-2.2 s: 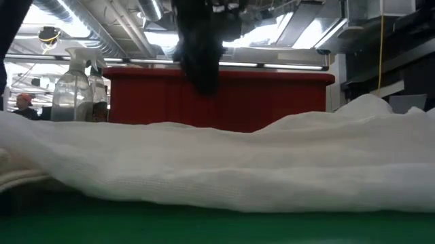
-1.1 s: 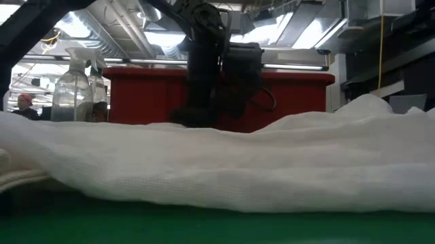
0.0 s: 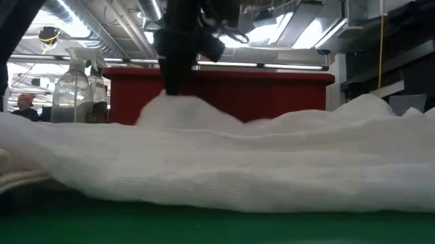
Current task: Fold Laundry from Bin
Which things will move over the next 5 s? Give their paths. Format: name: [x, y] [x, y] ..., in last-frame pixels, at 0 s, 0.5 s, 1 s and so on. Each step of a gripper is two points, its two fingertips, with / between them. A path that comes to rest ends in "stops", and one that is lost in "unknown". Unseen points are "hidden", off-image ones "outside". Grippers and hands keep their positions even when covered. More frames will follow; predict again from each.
robot's left gripper: [170, 103]/[170, 103] [143, 91]/[143, 91] [143, 91]/[143, 91] [149, 93]/[149, 93] [151, 93]/[151, 93] [149, 90]/[149, 90] [141, 89]/[141, 89] stops
robot's right gripper: outside [411, 69]/[399, 73] [389, 106]/[382, 107] [379, 129]/[374, 130] [381, 150]/[375, 149] [390, 152]/[389, 152] [410, 118]/[410, 118] [423, 93]/[423, 93] outside outside/[434, 86] [399, 55]/[390, 62]

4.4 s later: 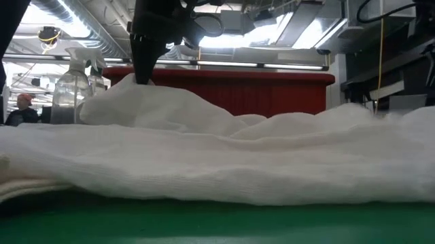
white knit garment: [230, 150] [229, 151] [228, 151] [228, 152] [228, 152] [228, 152] [228, 152] [226, 148] [223, 137] [219, 128] [214, 123]
robot's left gripper: [140, 89]/[140, 89] [140, 89]/[140, 89] [142, 89]/[142, 89] [142, 89]/[142, 89] [143, 90]/[143, 90] [145, 90]/[145, 90] [147, 89]/[147, 89] [146, 74]/[146, 74] [142, 53]/[142, 53] [85, 19]/[85, 19] outside
robot's right gripper: outside [419, 70]/[410, 75] [365, 63]/[356, 70] [364, 125]/[351, 127] [345, 150]/[334, 149] [350, 171]/[339, 169] [350, 168]/[348, 168] [364, 127]/[364, 127] [400, 81]/[400, 81] outside outside

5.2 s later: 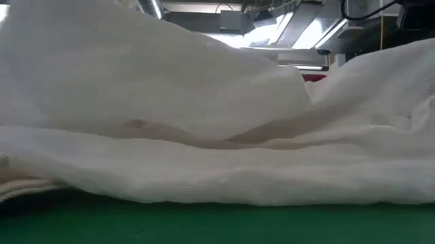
white knit garment: [212, 121] [217, 115] [217, 119] [217, 124] [220, 129] [222, 135] [222, 141] [222, 143] [220, 144] [214, 148] [212, 148]
robot's left gripper: outside outside outside outside outside outside [55, 31]/[49, 16] [126, 45]/[130, 37] [138, 118]/[143, 121] [95, 124]/[95, 132] [78, 130]/[74, 139]
robot's right gripper: outside [423, 1]/[423, 1] outside outside outside outside outside outside outside outside outside

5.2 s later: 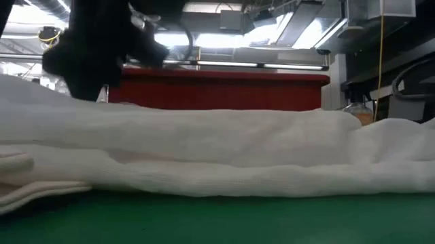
robot's left gripper: [84, 107]/[82, 114] [37, 95]/[40, 98] [42, 103]/[46, 103] [51, 58]/[54, 51] [30, 112]/[37, 105] [29, 112]/[36, 105] [31, 112]/[38, 105] [7, 120]/[19, 112] [48, 141]/[70, 126] [73, 142]/[91, 126] [77, 135]/[78, 134]

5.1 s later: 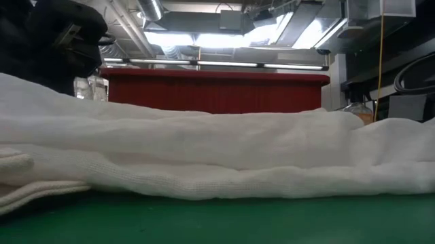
white knit garment: [211, 149] [209, 147] [210, 148] [210, 148] [211, 149] [215, 150] stops
robot's left gripper: [71, 135]/[71, 135] outside outside outside outside outside outside outside outside outside/[4, 67] outside

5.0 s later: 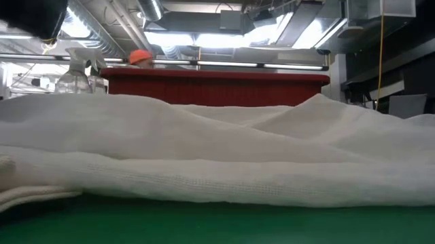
white knit garment: [219, 151] [222, 158] [221, 158] [221, 158] [222, 160] [223, 163] [223, 163] [223, 163] [219, 153] [219, 148] [219, 148]
robot's left gripper: outside outside outside [3, 70]/[3, 70] outside outside [90, 92]/[90, 92] [61, 147]/[61, 147] outside outside [7, 119]/[7, 120]
robot's right gripper: outside outside outside outside outside outside outside outside outside outside [432, 67]/[421, 68]

